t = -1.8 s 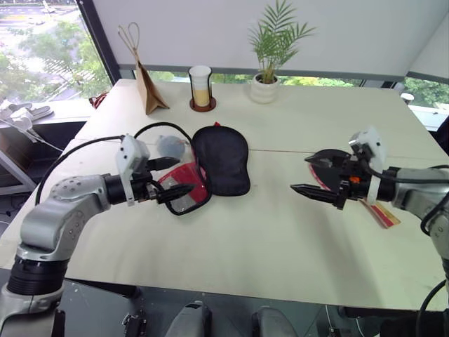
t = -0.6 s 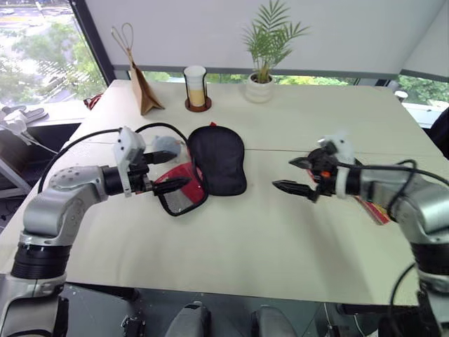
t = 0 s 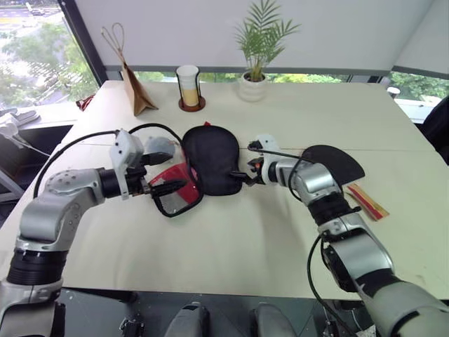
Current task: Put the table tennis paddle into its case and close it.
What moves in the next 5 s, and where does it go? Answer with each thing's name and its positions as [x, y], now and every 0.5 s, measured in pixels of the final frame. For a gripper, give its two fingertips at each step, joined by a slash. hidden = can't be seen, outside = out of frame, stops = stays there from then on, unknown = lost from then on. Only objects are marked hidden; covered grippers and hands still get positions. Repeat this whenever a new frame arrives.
table tennis paddle: [339, 178] [333, 175] [332, 175] [337, 177] [340, 178] [343, 179] [342, 179] [342, 179] [341, 178] [334, 176] [290, 149]
red and black paddle case: [188, 166] [184, 166] [194, 175] [218, 194] [229, 201] [234, 203] stops
light blue plush zipper charm: [159, 148] [154, 149] [159, 148] [179, 149] [189, 155] [193, 156] stops
left gripper: [173, 156]/[187, 182] [172, 155]/[187, 181] [172, 154]/[188, 180] [175, 154]/[192, 179] [178, 156]/[194, 181] [180, 157]/[195, 182] [185, 159]/[199, 186] [191, 162]/[202, 190] [197, 164]/[206, 194] [197, 162]/[205, 191] [191, 159]/[200, 187]
right gripper: [246, 164]/[228, 173] [234, 167]/[224, 173] [240, 177]/[236, 182] [269, 193]/[266, 196] [284, 195]/[281, 198] [292, 200]/[289, 204] [317, 200]/[308, 205] [346, 197]/[330, 206] [375, 195]/[352, 206] [363, 193]/[351, 201] [316, 171]/[307, 176]

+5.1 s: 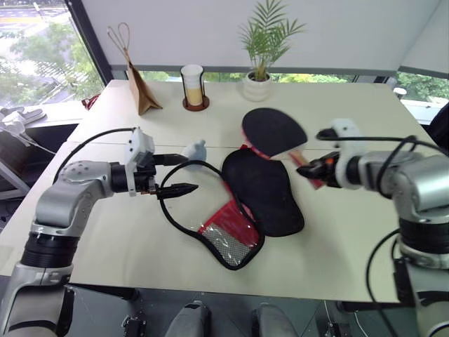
table tennis paddle: [279, 143] [255, 159] [255, 168] [252, 174] [252, 179] [250, 173] [251, 182] [248, 188] stops
red and black paddle case: [233, 204] [228, 204] [224, 205] [224, 207] [219, 214] [218, 216] [219, 215] [219, 215] [220, 210] stops
light blue plush zipper charm: [194, 156] [187, 157] [183, 157] [184, 157] [184, 160] [187, 160] [190, 160] stops
left gripper: [189, 159]/[199, 186] [191, 159]/[199, 187] [194, 157]/[202, 185] [194, 155]/[202, 183] [194, 153]/[201, 181] [194, 153]/[202, 181] [197, 152]/[205, 180] [199, 153]/[207, 180] [200, 155]/[208, 183] [200, 157]/[208, 184] [176, 167]/[185, 193]
right gripper: [304, 165]/[296, 171] [276, 175]/[269, 183] [269, 180]/[260, 186] [265, 190]/[254, 194] [275, 193]/[265, 199] [278, 188]/[268, 194] [281, 198]/[272, 204] [277, 206]/[268, 213] [272, 202]/[262, 210] [270, 184]/[255, 194] [267, 183]/[255, 204]

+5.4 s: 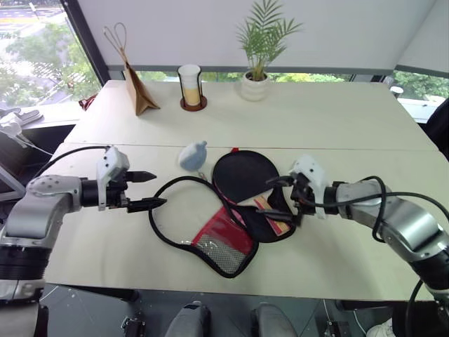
table tennis paddle: [249, 187] [250, 187] [250, 187] [253, 186] [256, 186] [259, 188] [261, 187] [257, 186] [257, 186] [257, 186] [258, 191]
red and black paddle case: [222, 210] [223, 210] [224, 209] [231, 204] [248, 193] [259, 193] [263, 192] [260, 190] [260, 190] [260, 190] [260, 196]
left gripper: [157, 176]/[167, 200] [154, 186]/[164, 199] [163, 200]/[169, 208] [177, 191]/[180, 194] [209, 168]/[212, 169] [235, 147]/[239, 148] [265, 131]/[274, 112] [229, 131]/[236, 124] [206, 142]/[216, 152] [194, 157]/[204, 180] [193, 160]/[202, 186]
right gripper: [265, 183]/[255, 211] [262, 188]/[255, 223] [267, 183]/[262, 221] [281, 175]/[273, 210] [300, 156]/[286, 191] [322, 142]/[302, 176] [328, 141]/[307, 175] [322, 137]/[300, 168] [296, 173]/[287, 186] [279, 202]/[276, 206] [279, 208]/[276, 212]

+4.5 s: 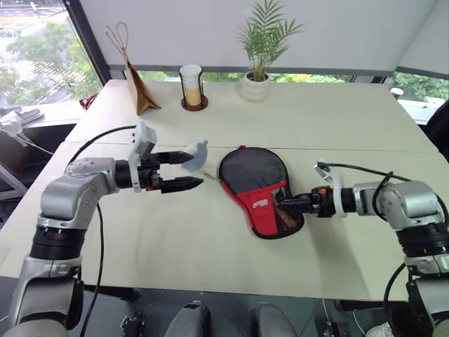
table tennis paddle: [257, 186] [258, 191] [258, 196] [260, 207] [263, 214] [265, 216] [263, 216] [262, 215] stops
red and black paddle case: [260, 190] [260, 196] [261, 201] [262, 213] [264, 219] [266, 220] [264, 220] [263, 220] stops
light blue plush zipper charm: [194, 157] [196, 158] [197, 159] [202, 165] [206, 167] [209, 167] [207, 167] [205, 167] [205, 166] [204, 166] [210, 163]
left gripper: [194, 157]/[204, 180] [193, 160]/[202, 186] [191, 164]/[199, 191] [191, 167]/[199, 196] [194, 171]/[203, 200] [201, 174]/[208, 204] [198, 166]/[206, 194] [195, 160]/[203, 186] [196, 161]/[204, 181] [198, 163]/[204, 177] [205, 161]/[210, 169]
right gripper: [279, 202]/[276, 206] [279, 208]/[276, 212] [278, 214]/[276, 218] [279, 228]/[277, 231] [285, 237]/[283, 240] [303, 229]/[299, 234] [280, 199]/[270, 217] [266, 184]/[252, 210] [265, 186]/[252, 212] [264, 188]/[251, 214] [262, 189]/[250, 215]

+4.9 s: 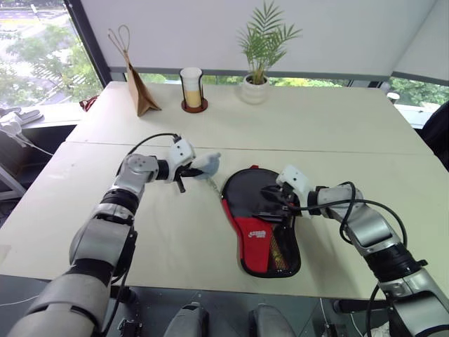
light blue plush zipper charm: [205, 165] [232, 154] [258, 143] [265, 144] [266, 146] [269, 147] [271, 145] [270, 144] [268, 144] [268, 145] [275, 145]
left gripper: [199, 164]/[205, 172] [228, 152]/[233, 159] [256, 140]/[260, 146] [264, 132]/[274, 140] [267, 120]/[283, 133] [264, 116]/[283, 133] [259, 156]/[273, 175] [256, 182]/[267, 202] [257, 184]/[267, 205] stops
right gripper: [263, 189]/[250, 215] [259, 189]/[247, 215] [255, 189]/[243, 215] [253, 189]/[242, 215] [253, 189]/[242, 215] [256, 189]/[245, 214] [285, 150]/[270, 165] [292, 128]/[277, 135] [272, 136]/[261, 141] [266, 142]/[258, 149] [273, 144]/[267, 150]

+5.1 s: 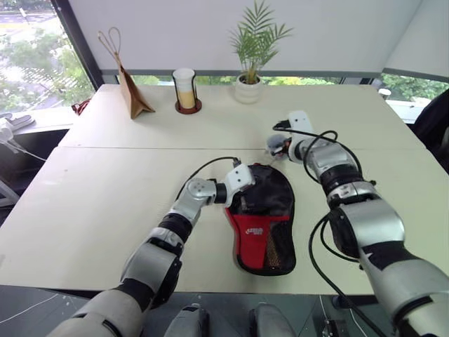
table tennis paddle: [261, 213] [263, 214] [264, 214] [264, 214] [265, 215] [266, 216] [268, 217] [270, 218] [272, 222] [278, 226] [280, 228]
red and black paddle case: [261, 218] [263, 218] [264, 218] [264, 218] [265, 219] [266, 220] [267, 221] [269, 223] [272, 226] [277, 231] [278, 233]
light blue plush zipper charm: [279, 146] [296, 157] [305, 169] [308, 179] [311, 192] [315, 206] [318, 220] [320, 228] [324, 242] [335, 255] [334, 259]
right gripper: [277, 145]/[271, 151] [293, 154]/[286, 159] [302, 167]/[294, 174] [306, 178]/[298, 187] [310, 190]/[303, 198] [314, 202]/[308, 210] [318, 214]/[313, 222] [321, 225]/[315, 234] [326, 241]/[321, 248] [333, 253]/[326, 259] [335, 257]/[328, 264]

